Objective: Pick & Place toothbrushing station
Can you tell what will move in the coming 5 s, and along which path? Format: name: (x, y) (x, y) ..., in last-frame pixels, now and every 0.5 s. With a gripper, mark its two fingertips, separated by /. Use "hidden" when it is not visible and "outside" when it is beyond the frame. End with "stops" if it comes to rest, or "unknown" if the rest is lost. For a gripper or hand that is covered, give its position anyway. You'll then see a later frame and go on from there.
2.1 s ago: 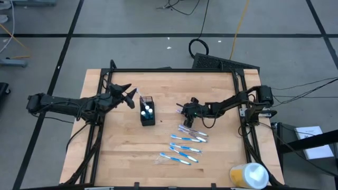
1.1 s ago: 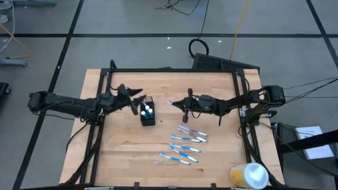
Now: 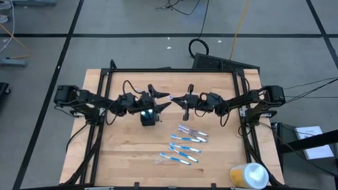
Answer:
purple wrapped toothbrush: (177, 102) (177, 102) (177, 102) (176, 101) (153, 88) (141, 94) (141, 96) (142, 97) stops
robot's left gripper: (170, 94)/(172, 102) (171, 93)/(173, 101) (171, 95)/(172, 98) (170, 93)/(171, 96) (152, 83)/(153, 85) (137, 84)/(139, 86) (138, 86)/(140, 88) (140, 89)/(141, 90) stops

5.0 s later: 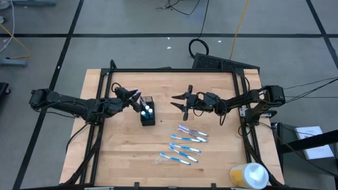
purple wrapped toothbrush: (193, 130) (193, 130) (193, 130) (193, 130) (193, 130) (195, 125) (197, 121) (199, 122) (200, 122) (199, 122) (197, 122)
robot's left gripper: (138, 90)/(141, 92) (138, 88)/(142, 91) (137, 83)/(141, 87) stops
robot's right gripper: (171, 102)/(172, 98) (171, 104)/(172, 99) (181, 120)/(182, 116) (183, 129)/(183, 125) (185, 126)/(185, 122) (186, 119)/(187, 116) (191, 122)/(193, 117) (195, 124)/(196, 119) (197, 122)/(198, 117) (199, 124)/(201, 119) (198, 125)/(199, 121)

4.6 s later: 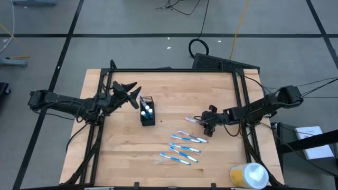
purple wrapped toothbrush: (199, 122) (196, 122) (194, 121) (189, 114) (184, 108) (183, 106) (182, 106) (180, 107) (177, 107) (173, 107) (170, 107)
robot's left gripper: (137, 82)/(142, 86) (137, 82)/(141, 86) (137, 82)/(141, 86) (137, 82)/(141, 86) (147, 89)/(150, 94) (163, 97)/(165, 104) (182, 100)/(184, 107) (186, 103)/(186, 104) (181, 101)/(181, 101) stops
robot's right gripper: (200, 124)/(201, 120) (199, 125)/(199, 121) (199, 122)/(199, 122) (187, 115)/(187, 115) (185, 104)/(185, 103) (182, 106)/(182, 105) (182, 106)/(182, 106) (182, 106)/(182, 106) (181, 108)/(182, 106) (173, 113)/(174, 105) (166, 116)/(167, 108)

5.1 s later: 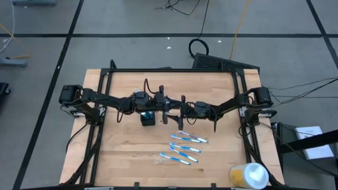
purple wrapped toothbrush: (170, 107) (168, 108) (167, 108) (175, 106) (175, 106) (175, 107) (160, 97) (147, 94) (145, 94) (148, 98) (148, 98)
robot's left gripper: (181, 102)/(181, 102) (181, 105)/(181, 106) (181, 102)/(181, 107) (179, 98)/(180, 109) (180, 101)/(180, 107) (180, 104)/(180, 105) (166, 91)/(167, 92) (151, 86)/(151, 87) (148, 86)/(149, 87) (153, 90)/(154, 91) (153, 91)/(154, 91)
robot's right gripper: (166, 115)/(167, 108) (167, 112)/(167, 112) (167, 113)/(167, 112) (172, 109)/(172, 109) (173, 110)/(173, 109) (173, 110)/(173, 109) (176, 114)/(177, 106) (179, 112)/(181, 103) stops

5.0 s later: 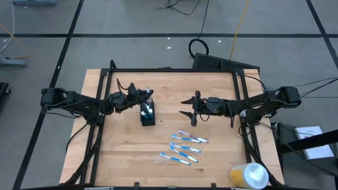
robot's left gripper: (153, 91)/(154, 91) (152, 89)/(155, 93) (149, 84)/(152, 90) (150, 88)/(153, 93) (150, 90)/(153, 94) (150, 89)/(153, 94) (151, 93)/(152, 95) (151, 91)/(152, 93) (147, 88)/(147, 89) (143, 83)/(144, 86) (136, 83)/(140, 90)
robot's right gripper: (180, 111)/(181, 103) (180, 111)/(181, 103) (180, 111)/(181, 103) (180, 111)/(181, 103) (180, 111)/(181, 103) (180, 111)/(181, 103) (180, 111)/(181, 103) (180, 111)/(181, 103) (181, 116)/(182, 109) (184, 131)/(185, 123) (184, 135)/(184, 127)

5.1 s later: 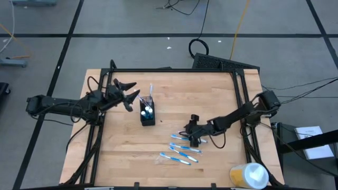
purple wrapped toothbrush: (193, 137) (193, 135) (196, 131) (196, 131) (196, 131) (196, 131) (196, 130) (194, 128) (188, 123) (182, 118) (179, 115)
robot's left gripper: (137, 83)/(140, 90) (137, 83)/(141, 90) (137, 83)/(141, 90) (137, 83)/(141, 90) (137, 83)/(141, 90) (137, 83)/(141, 90) (137, 83)/(141, 90) (137, 84)/(141, 91) (145, 90)/(147, 97) (159, 98)/(160, 107) (171, 105)/(171, 115)
robot's right gripper: (183, 135)/(184, 128) (184, 130)/(185, 124) (185, 128)/(186, 122) (186, 126)/(187, 121) (187, 127)/(188, 121) (188, 127)/(190, 123) (189, 127)/(190, 124) (182, 120)/(182, 120) (172, 108)/(172, 107) (172, 111)/(172, 110) (172, 111)/(172, 111)

